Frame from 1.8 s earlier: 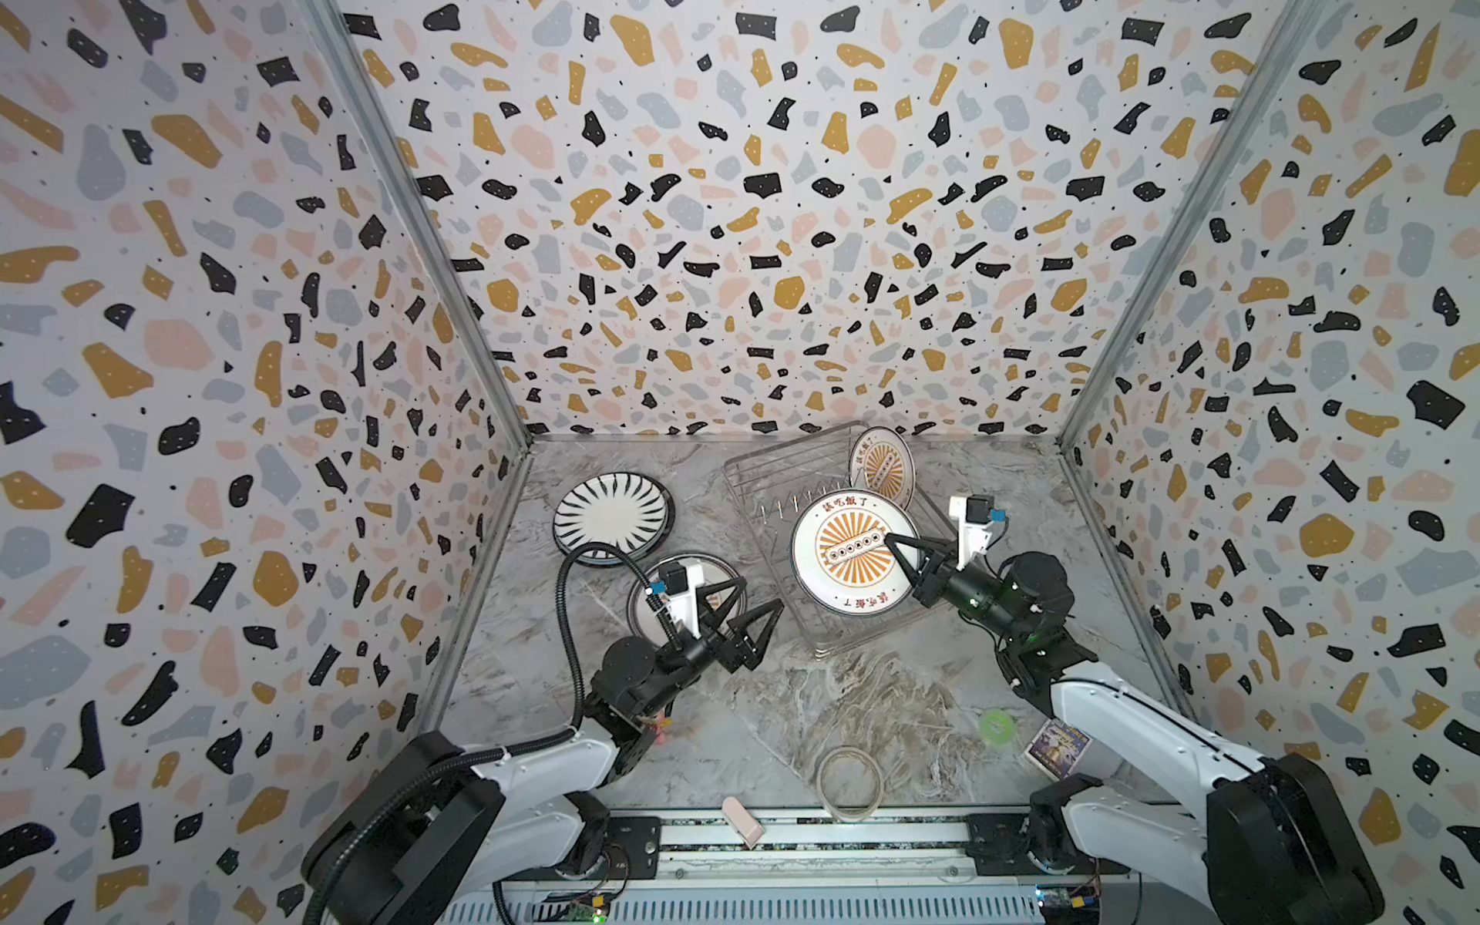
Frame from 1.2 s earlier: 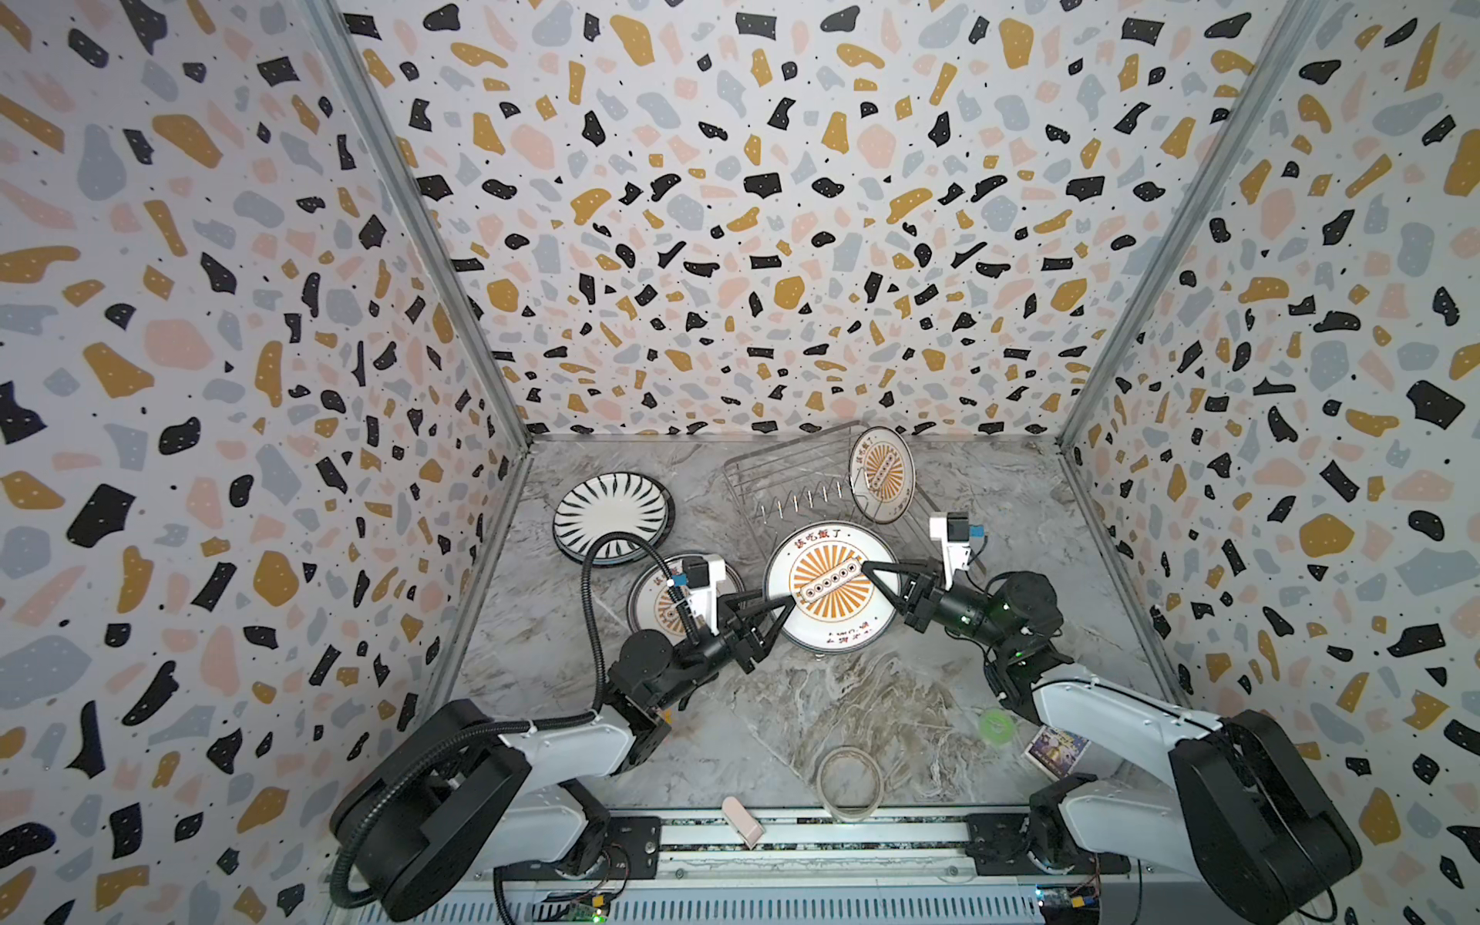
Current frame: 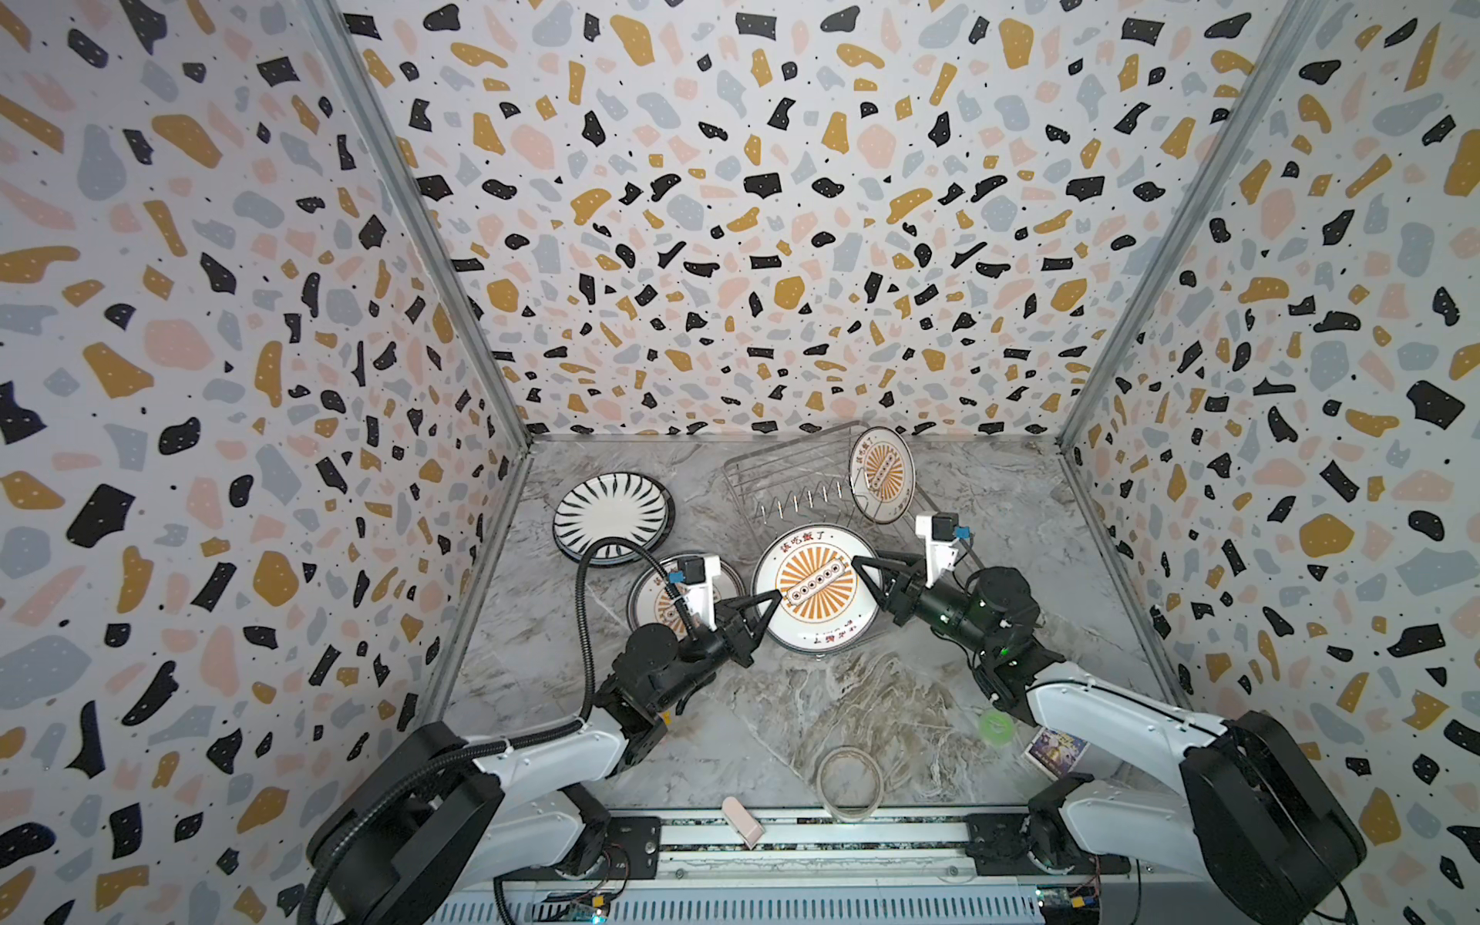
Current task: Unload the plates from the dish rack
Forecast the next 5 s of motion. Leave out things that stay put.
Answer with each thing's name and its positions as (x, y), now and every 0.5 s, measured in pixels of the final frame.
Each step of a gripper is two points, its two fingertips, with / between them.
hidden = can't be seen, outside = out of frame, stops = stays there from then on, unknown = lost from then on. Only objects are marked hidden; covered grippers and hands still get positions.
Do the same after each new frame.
white plate with orange sunburst: (819, 587) (790, 574) (733, 567) (691, 576) (684, 593) stops
robot's left gripper: (778, 595)/(780, 595) (750, 583)/(752, 584) (689, 583)/(691, 583) (661, 603)/(663, 602) (656, 620)/(658, 618) (657, 622)/(659, 620) (657, 619)/(661, 615) (652, 631)/(666, 615) (640, 630)/(666, 603) (631, 630)/(660, 600) (621, 624)/(657, 589)
robot's right gripper: (856, 559)/(866, 553) (853, 568)/(881, 551) (819, 588)/(860, 559) (765, 596)/(808, 558) (739, 608)/(782, 566) (719, 616)/(762, 573) (720, 611)/(764, 571) (720, 610)/(765, 570) (721, 609)/(766, 569) (721, 608)/(767, 568) (738, 598)/(787, 560)

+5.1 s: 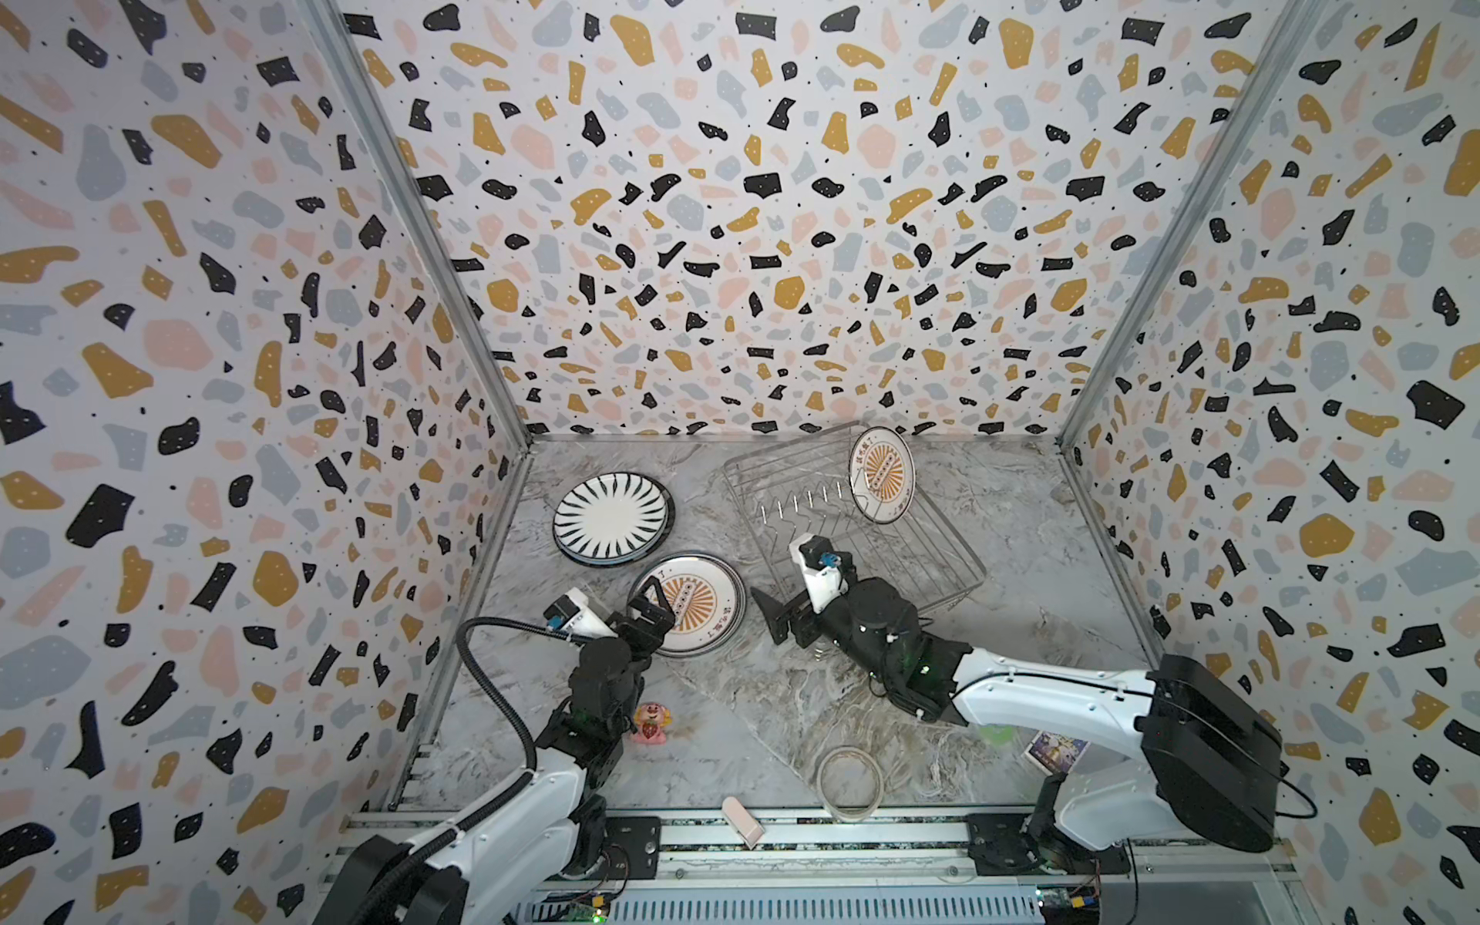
white plate with orange sunburst: (881, 474) (881, 474) (881, 474) (881, 474) (879, 474) (879, 472) (886, 476) (889, 470) (886, 467) (881, 488) (877, 533)
robot's left gripper: (619, 613)/(655, 580) (665, 588)/(706, 578) (711, 563)/(753, 570) (735, 559)/(776, 568) (743, 559)/(783, 567) (746, 558)/(785, 566) (746, 558)/(785, 567) (742, 555)/(781, 564) (720, 558)/(764, 564) (709, 562)/(754, 568) (723, 566)/(764, 580)
robot's right gripper: (755, 587)/(807, 551) (850, 511)/(905, 499) (881, 463)/(929, 463) (893, 456)/(922, 456) (900, 458)/(913, 458) (900, 462)/(906, 462) (904, 468)/(908, 468) (909, 467)/(913, 467) (910, 470)/(915, 469) (903, 494)/(909, 492) (908, 536)/(913, 533)

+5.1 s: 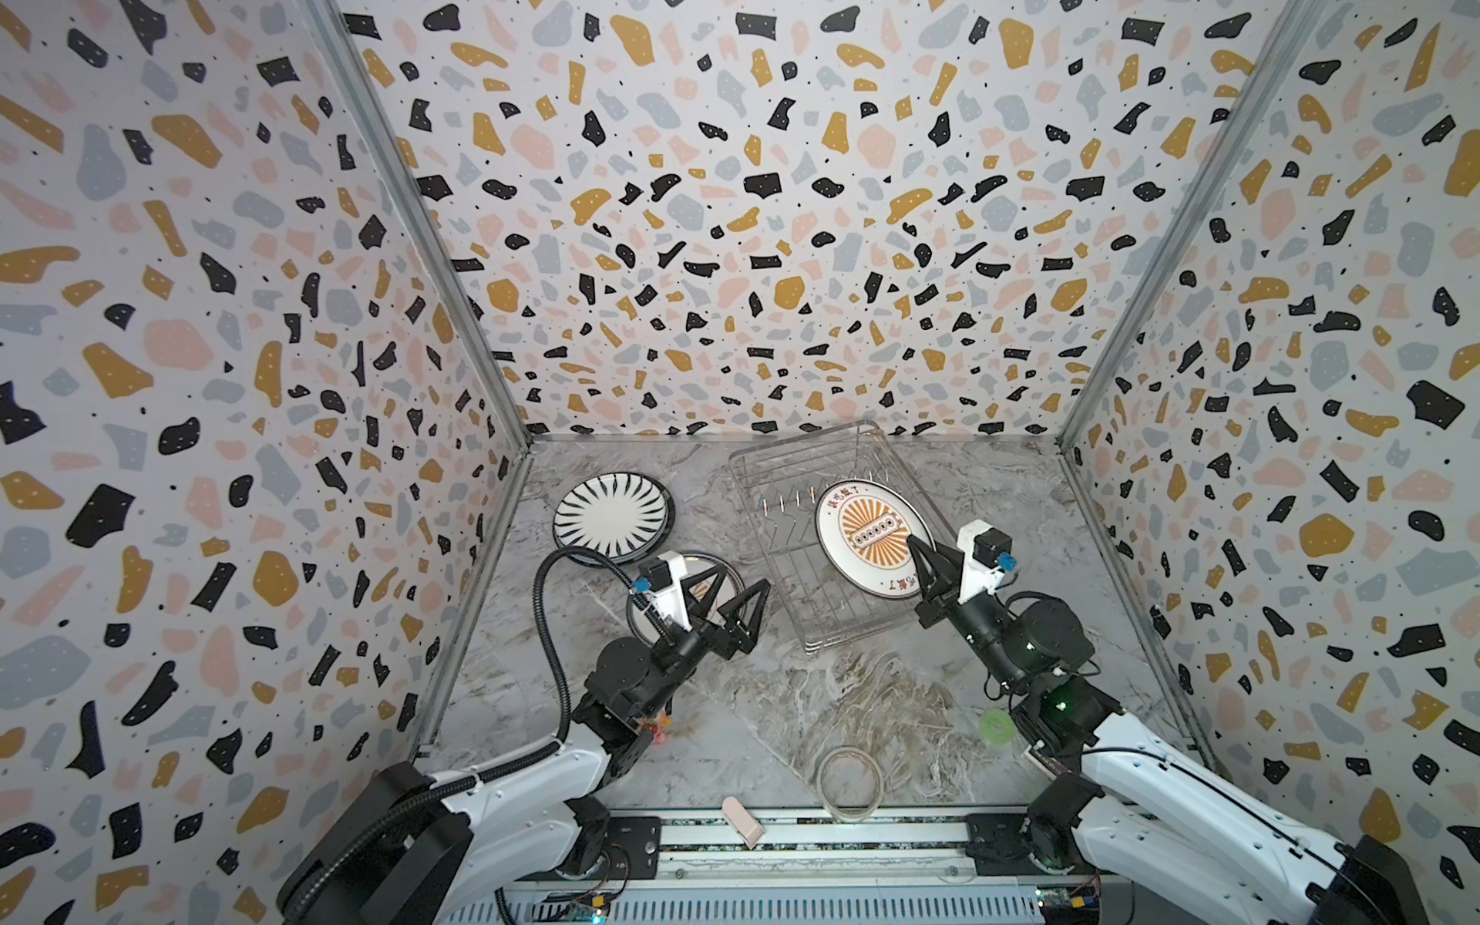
white plate with orange sunburst: (876, 539) (850, 574) (829, 600) (821, 605) (810, 598) (777, 578) (731, 562) (703, 559) (696, 566) (689, 580) (683, 590)
robot's left gripper: (727, 567)/(768, 584) (740, 582)/(770, 607) (766, 607)/(773, 616) (771, 611)/(774, 614) (768, 610)/(770, 611) (735, 594)/(737, 595) (682, 583)/(684, 582) (664, 591)/(666, 590) (663, 596)/(664, 595) (658, 614)/(659, 612) (653, 623)/(654, 621)
robot's right gripper: (907, 539)/(912, 537) (878, 570)/(880, 567) (865, 583)/(866, 579) (856, 585)/(857, 582) (848, 582)/(856, 568) (851, 576)/(875, 552) (822, 595)/(863, 560) (788, 600)/(832, 560) (740, 605)/(784, 559) (712, 608)/(755, 564) (706, 611)/(749, 566)

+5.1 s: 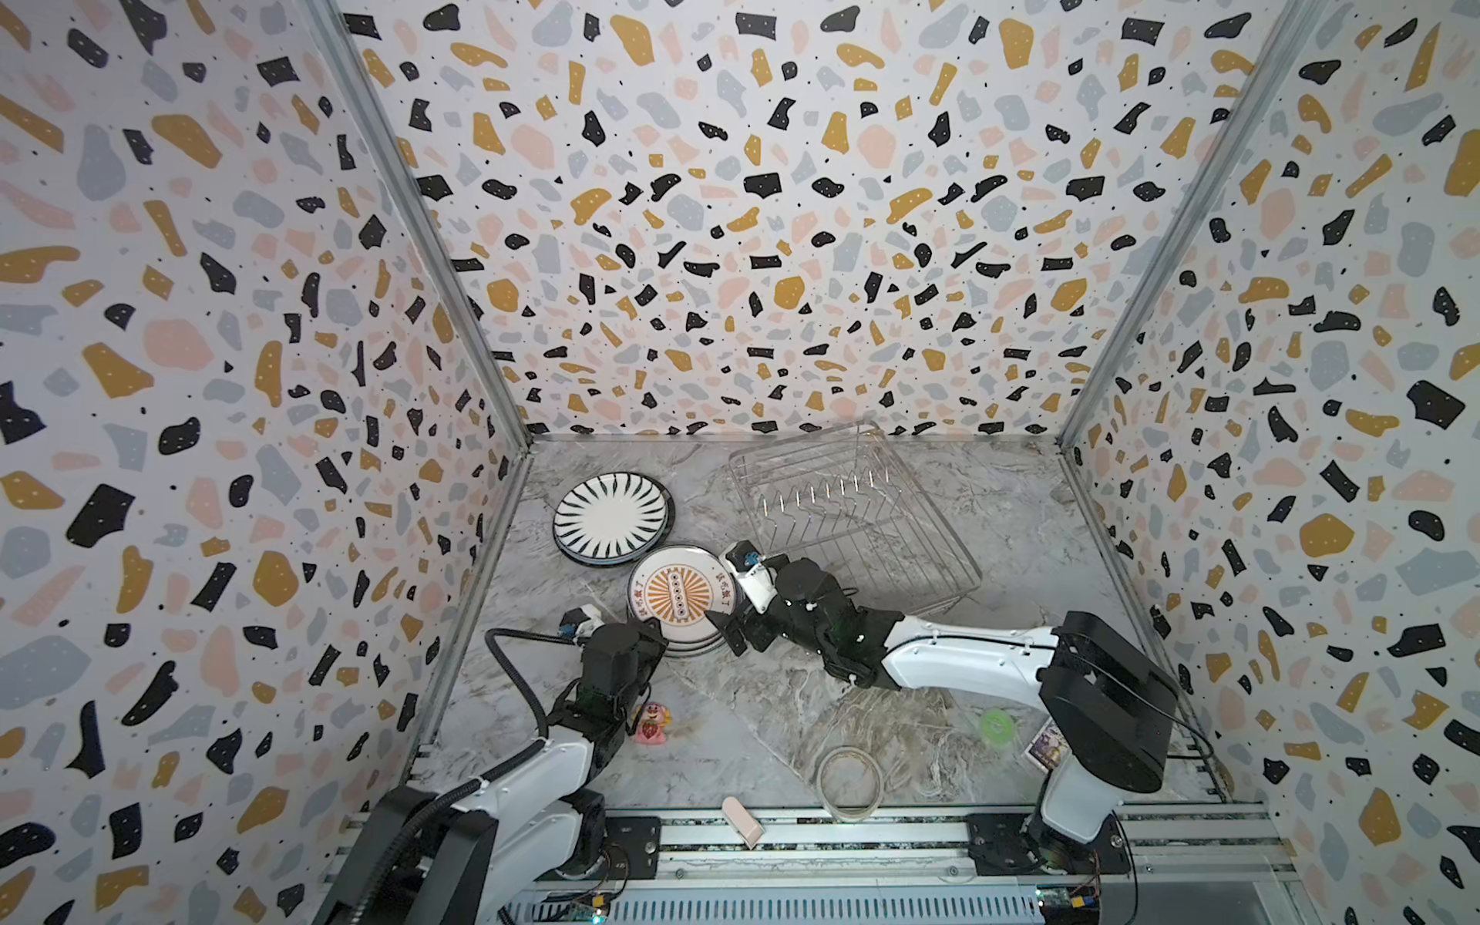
robot's left gripper: (654, 624)/(655, 622) (654, 618)/(657, 613) (650, 625)/(659, 610) (638, 628)/(653, 600) (632, 630)/(653, 595) (638, 635)/(660, 600) (606, 615)/(639, 579) (521, 619)/(571, 574) (497, 648)/(551, 600) (528, 608)/(586, 579) (539, 597)/(600, 572)
robot's right gripper: (706, 614)/(749, 569) (707, 616)/(750, 571) (707, 616)/(750, 571) (709, 614)/(752, 570) (710, 612)/(754, 568) (713, 605)/(758, 562) (766, 561)/(819, 531) (982, 528)/(1047, 544) (1013, 594)/(1076, 613) (996, 579)/(1057, 590) (982, 563)/(1042, 570)

